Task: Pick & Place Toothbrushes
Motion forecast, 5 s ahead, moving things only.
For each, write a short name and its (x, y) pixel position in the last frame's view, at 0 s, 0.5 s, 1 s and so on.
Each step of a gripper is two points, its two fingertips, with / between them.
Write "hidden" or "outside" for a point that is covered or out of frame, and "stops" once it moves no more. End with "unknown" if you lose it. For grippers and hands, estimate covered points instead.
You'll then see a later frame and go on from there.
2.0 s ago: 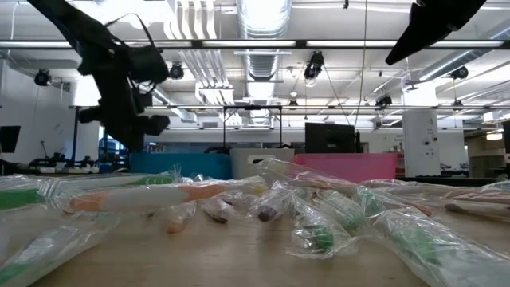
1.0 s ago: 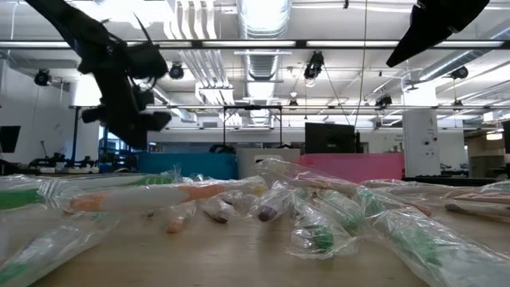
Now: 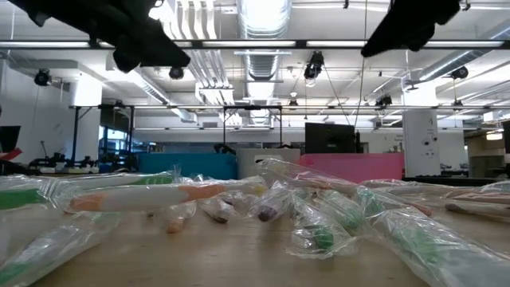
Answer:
wrapped orange and white toothbrush: (345, 186) (345, 186) (345, 186) (345, 186) (342, 182) (333, 173) (316, 143) (295, 114) (283, 112) (271, 119) (266, 132)
robot's right gripper: (363, 58)/(363, 58) (358, 74)/(358, 74) (349, 126)/(350, 128) (340, 168)/(347, 166) (337, 195)/(344, 192) (337, 193)/(339, 192) (323, 147)/(325, 147) (297, 115)/(298, 115) (284, 115)/(285, 115) (273, 130)/(274, 131) (269, 140)/(271, 140)

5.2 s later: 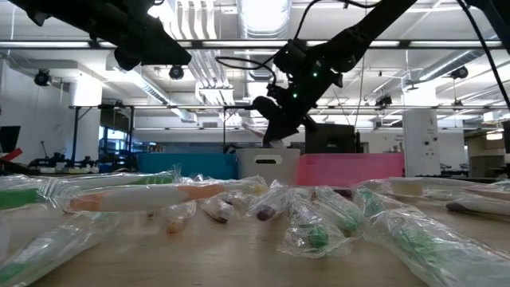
wrapped orange and white toothbrush: (264, 137) (267, 151) (270, 159) hidden hidden hidden hidden hidden hidden hidden hidden
robot's right gripper: (266, 143)/(267, 143) (268, 162)/(270, 162) (270, 165)/(274, 165) (270, 158)/(279, 158) (250, 140)/(254, 141) (249, 140)/(252, 141) (256, 153)/(263, 154) (263, 171)/(267, 171) (265, 164)/(265, 164) (273, 163)/(274, 163) (271, 161)/(274, 161)

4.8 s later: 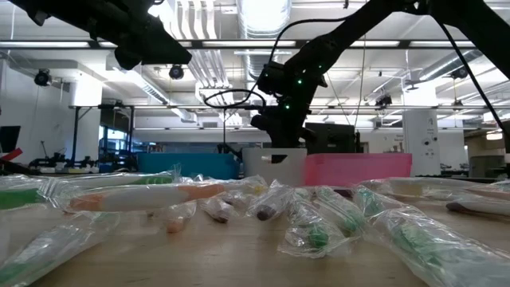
robot's left gripper: (187, 60)/(189, 57) (187, 60)/(189, 57) (187, 62)/(189, 59) (186, 63)/(188, 60) (187, 60)/(189, 57) (187, 60)/(189, 56) (187, 60)/(189, 57) (184, 64)/(183, 58) (146, 93)/(150, 91) (120, 119)/(125, 117) (51, 131)/(62, 133)
robot's right gripper: (274, 163)/(275, 164) (266, 157)/(273, 158) (303, 130)/(305, 130) (368, 133)/(368, 133) (406, 150)/(407, 149) (396, 161)/(396, 161) (389, 160)/(390, 160) (370, 119)/(370, 119) (341, 90)/(341, 90) (306, 89)/(306, 89) (306, 86)/(306, 86)

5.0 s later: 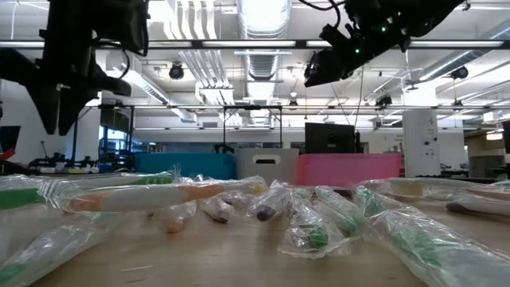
wrapped pale toothbrush: (18, 180) (18, 180) (18, 180) (18, 180) (18, 180) (18, 180) (18, 180) (18, 180) (18, 180) (34, 160) (99, 126)
robot's left gripper: (51, 131)/(62, 133) outside/(10, 150) outside/(10, 179) outside/(1, 195) outside/(1, 196) outside/(6, 191) outside outside/(4, 197) outside outside/(2, 173) (108, 124)/(114, 124)
robot's right gripper: (306, 86)/(306, 86) (312, 97)/(312, 97) (312, 97)/(312, 97) (311, 97)/(311, 97) (311, 98)/(311, 98) stops

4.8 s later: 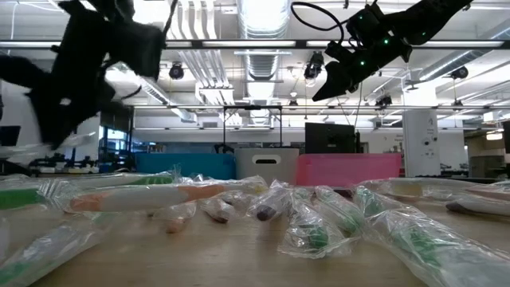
wrapped pale toothbrush: (45, 147) (179, 94) (205, 111) (206, 136) (207, 156) hidden hidden hidden hidden hidden hidden
robot's left gripper: (48, 143)/(55, 145) (178, 92)/(182, 92) (203, 110)/(206, 109) (202, 144)/(205, 144) (200, 163)/(203, 163) (195, 164)/(200, 164) (195, 159)/(205, 158) (201, 127)/(208, 127) (212, 106)/(216, 106) (237, 99)/(239, 98) (235, 61)/(235, 60)
robot's right gripper: (313, 101)/(313, 101) (314, 104)/(315, 104) (316, 106)/(316, 106) (317, 108)/(317, 108) (317, 109)/(317, 109) (317, 109)/(317, 109) (317, 109)/(317, 109) (314, 107)/(314, 107) (308, 99)/(308, 99) (342, 84)/(342, 84) (372, 89)/(372, 89)

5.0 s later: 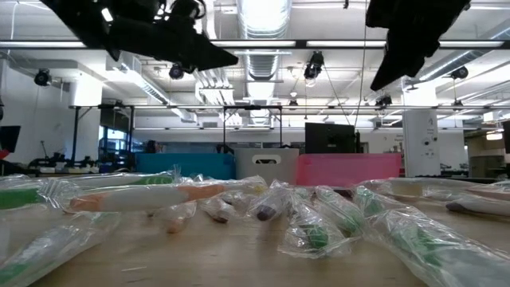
wrapped purple and white toothbrush: (344, 192) (344, 192) (344, 192) (344, 192) (344, 192) (344, 192) (344, 192) (344, 192) (344, 192) (343, 190) (339, 177)
robot's left gripper: (235, 61)/(235, 60) (226, 66)/(227, 64) (225, 69)/(225, 67) (225, 69)/(225, 67) (225, 70)/(225, 69) (224, 72)/(224, 70) (223, 76)/(223, 74) stops
robot's right gripper: (372, 89)/(372, 89) (356, 100)/(356, 100) (321, 120)/(321, 119) (322, 157)/(315, 155) (337, 163)/(317, 160) (306, 145)/(293, 134) (319, 154)/(311, 153) (311, 150)/(309, 148) (339, 178)/(333, 175) (343, 189)/(336, 184) (340, 195)/(338, 193)

